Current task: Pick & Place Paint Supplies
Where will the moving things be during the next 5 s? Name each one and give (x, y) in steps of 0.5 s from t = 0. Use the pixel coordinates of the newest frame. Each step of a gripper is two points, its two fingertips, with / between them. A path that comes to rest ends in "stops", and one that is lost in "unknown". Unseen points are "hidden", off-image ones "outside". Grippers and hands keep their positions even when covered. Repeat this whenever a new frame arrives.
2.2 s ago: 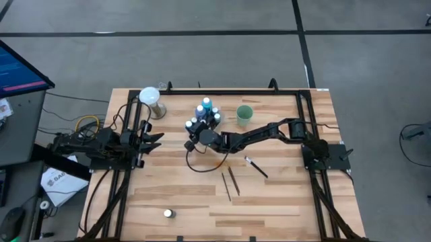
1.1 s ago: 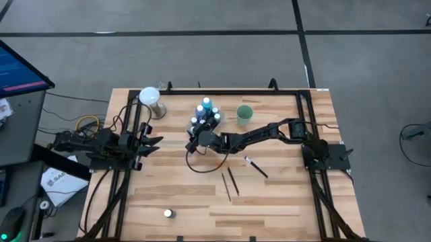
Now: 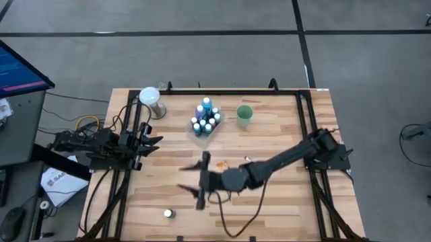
robot's right gripper: (177, 183)/(179, 168) (162, 229)/(161, 209) outside/(159, 223) (164, 226)/(163, 209) (165, 223)/(165, 206) (165, 219)/(165, 202) (169, 217)/(169, 203) (167, 218)/(167, 203) (164, 216)/(165, 202) (164, 215)/(165, 201) (164, 213)/(165, 207)

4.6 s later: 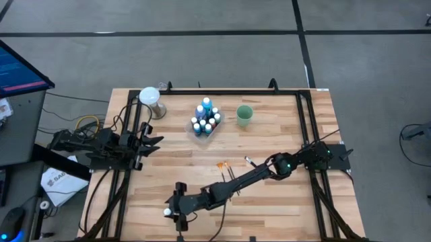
dark paint bottle with white cap: (170, 212) (169, 210) (180, 155) (193, 144) (209, 128) (209, 134) (207, 138) (202, 137) stops
robot's right gripper: (164, 215)/(165, 202) (164, 211)/(164, 206) (174, 155)/(177, 149) (188, 142)/(191, 138) (208, 126)/(211, 122) (207, 133)/(210, 129) (206, 134)/(209, 130) (195, 132)/(198, 128) stops

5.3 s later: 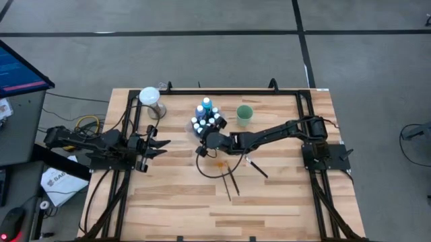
robot's right gripper: (197, 131)/(200, 127) (201, 133)/(204, 129) (201, 131)/(204, 128) (201, 132)/(204, 127) (199, 136)/(205, 128) (191, 137)/(197, 127) (192, 138)/(198, 127) (240, 153)/(248, 144) (251, 160)/(256, 151) (257, 155)/(259, 148) (256, 153)/(261, 145)

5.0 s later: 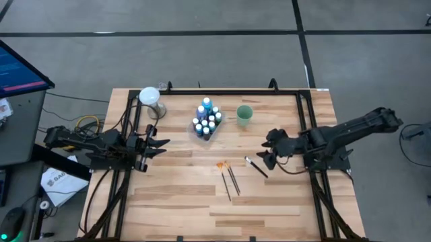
thin black paintbrush: (257, 167) (257, 167) (257, 167) (257, 167) (258, 167) (259, 166) (260, 157) (249, 116) (244, 92) (244, 95) (245, 104)
short paintbrush with silver ferrule: (256, 167) (256, 167) (256, 167) (256, 167) (256, 168) (256, 169) (254, 170) (244, 172) (236, 175) stops
robot's right gripper: (256, 154)/(261, 145) (259, 151)/(266, 143) (250, 151)/(257, 143) (244, 155)/(250, 146) (244, 159)/(249, 150) (248, 155)/(248, 155) (248, 147)/(248, 147) (243, 104)/(243, 104) (238, 78)/(238, 78) (243, 84)/(243, 84) (242, 94)/(242, 94)

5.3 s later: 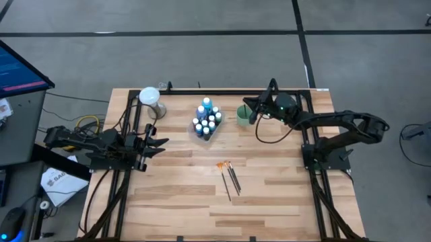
orange fan paintbrush: (224, 182) (224, 182) (224, 182) (224, 182) (224, 182) (224, 182) (224, 181) (222, 178) (219, 175) (225, 163) (255, 119)
robot's right gripper: (242, 99)/(243, 98) (240, 110)/(245, 102) (229, 150)/(235, 143) (217, 165)/(224, 158) (215, 171)/(223, 165) (213, 171)/(221, 164) (214, 170)/(222, 164) (218, 168)/(219, 167) (216, 166)/(216, 166) (212, 147)/(212, 147) (237, 94)/(237, 94)

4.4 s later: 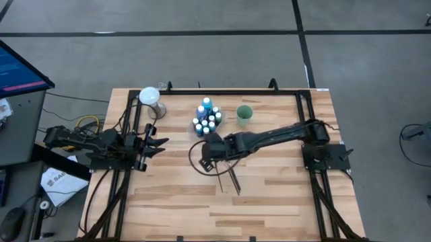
orange fan paintbrush: (218, 172) (256, 125) (250, 93) (247, 99) (240, 108) stops
robot's right gripper: (211, 153)/(211, 153) (232, 103)/(232, 103) (249, 81)/(249, 81) (248, 85)/(248, 85) (242, 95)/(244, 93) (239, 123)/(246, 118) (229, 155)/(238, 150) (228, 165)/(235, 160) (230, 165)/(236, 161) (230, 164)/(235, 160) (230, 158)/(237, 153)

